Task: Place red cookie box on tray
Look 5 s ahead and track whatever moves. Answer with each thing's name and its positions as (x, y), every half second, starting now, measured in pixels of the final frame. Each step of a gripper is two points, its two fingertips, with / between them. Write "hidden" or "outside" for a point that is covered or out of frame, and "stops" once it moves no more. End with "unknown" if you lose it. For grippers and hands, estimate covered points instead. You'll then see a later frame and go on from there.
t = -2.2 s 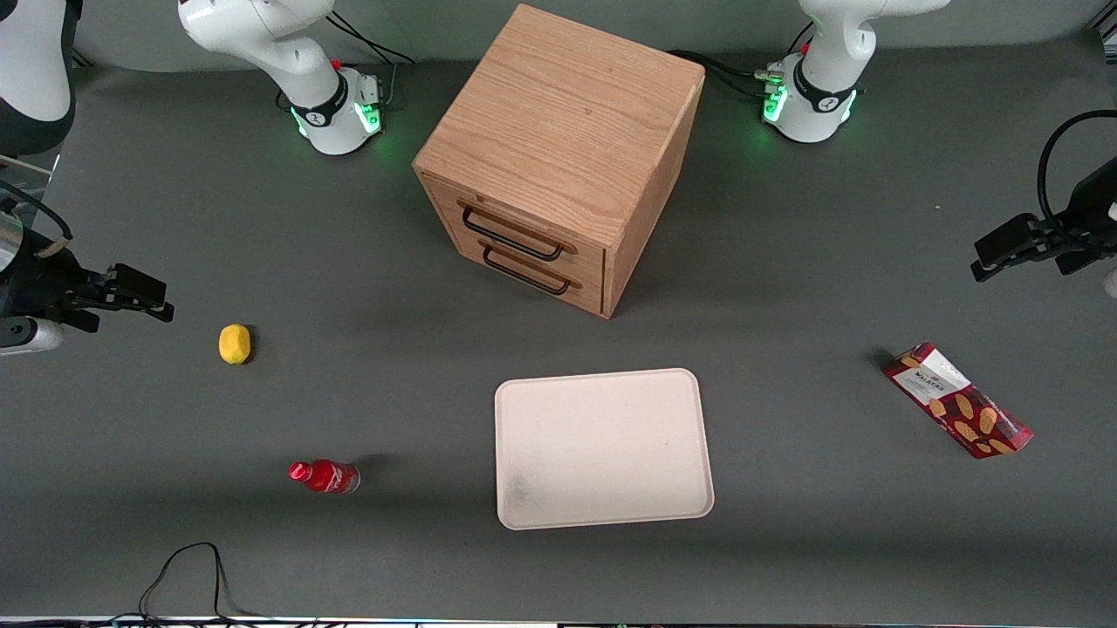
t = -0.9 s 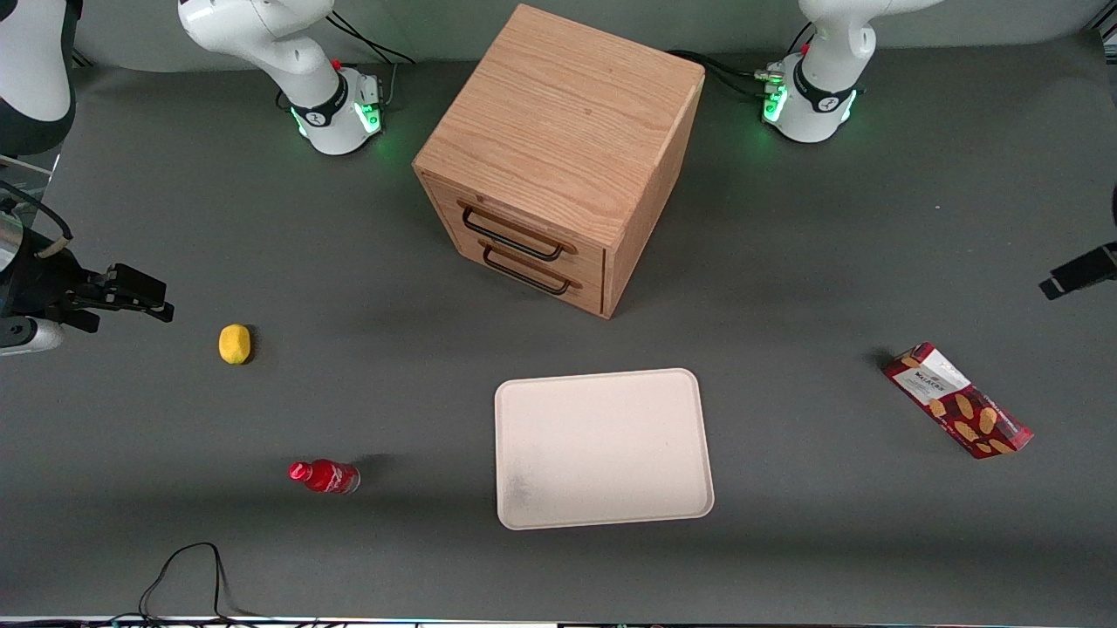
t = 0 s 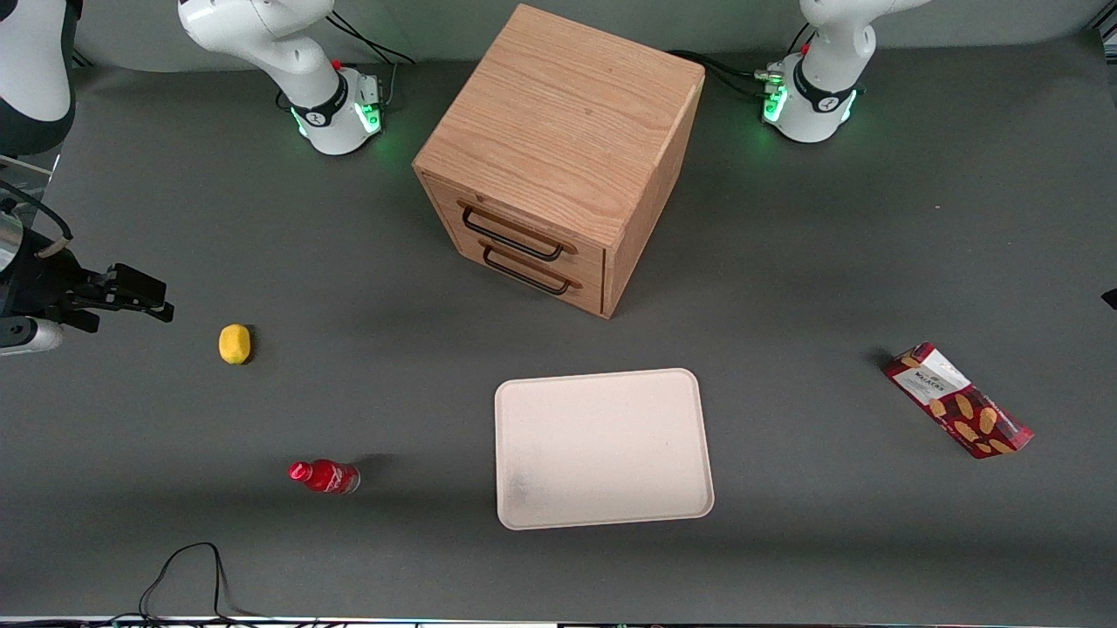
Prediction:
red cookie box: (958, 401) (958, 401) (958, 401) (958, 401) (962, 401) (968, 400) (1053, 354) (984, 346) (902, 341) (818, 337) (725, 344)
gripper: (1109, 302)/outside (1057, 361)/(1100, 323) (983, 394)/(1016, 361) (956, 414)/(983, 381) (952, 409)/(964, 392) (971, 398)/(972, 397) (1063, 355)/(1064, 354) (1109, 327)/(1110, 325) (962, 339)/(964, 338) (819, 333)/(821, 333) (725, 338)/(727, 337)

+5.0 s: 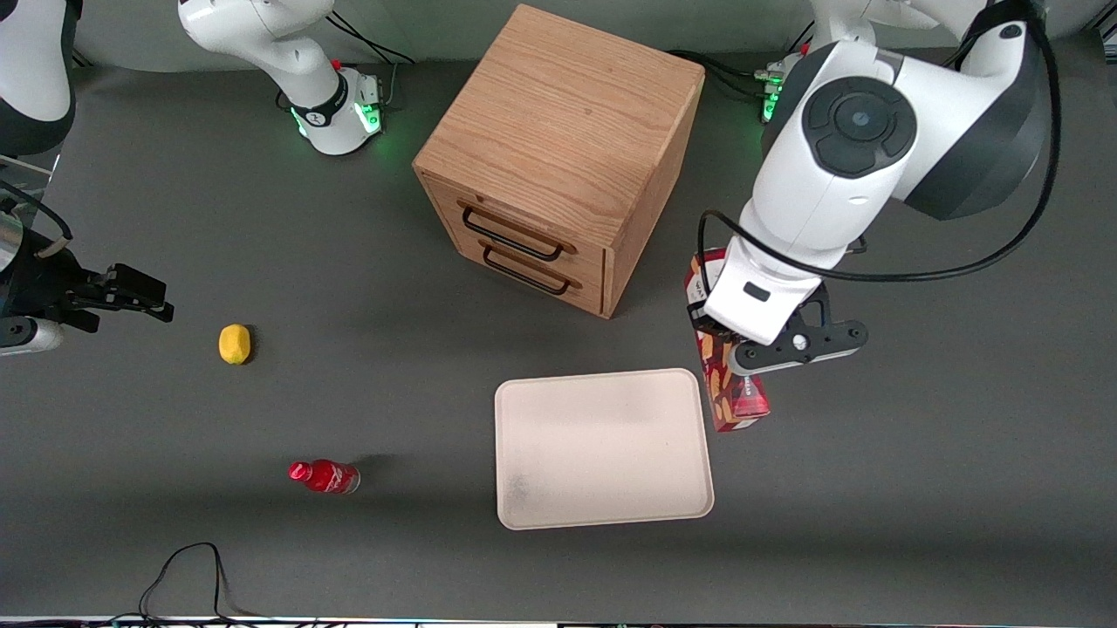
red cookie box: (726, 340) (709, 388) (692, 436) (686, 447) stops
gripper: (727, 336)/(729, 336) (711, 400)/(712, 399) (692, 437)/(693, 437) (685, 445)/(687, 444) (674, 449)/(698, 444) (680, 433)/(736, 420) (715, 359)/(783, 343) (824, 320)/(900, 302) (981, 289)/(1064, 280) (985, 291)/(1066, 283) (983, 266)/(1064, 258)

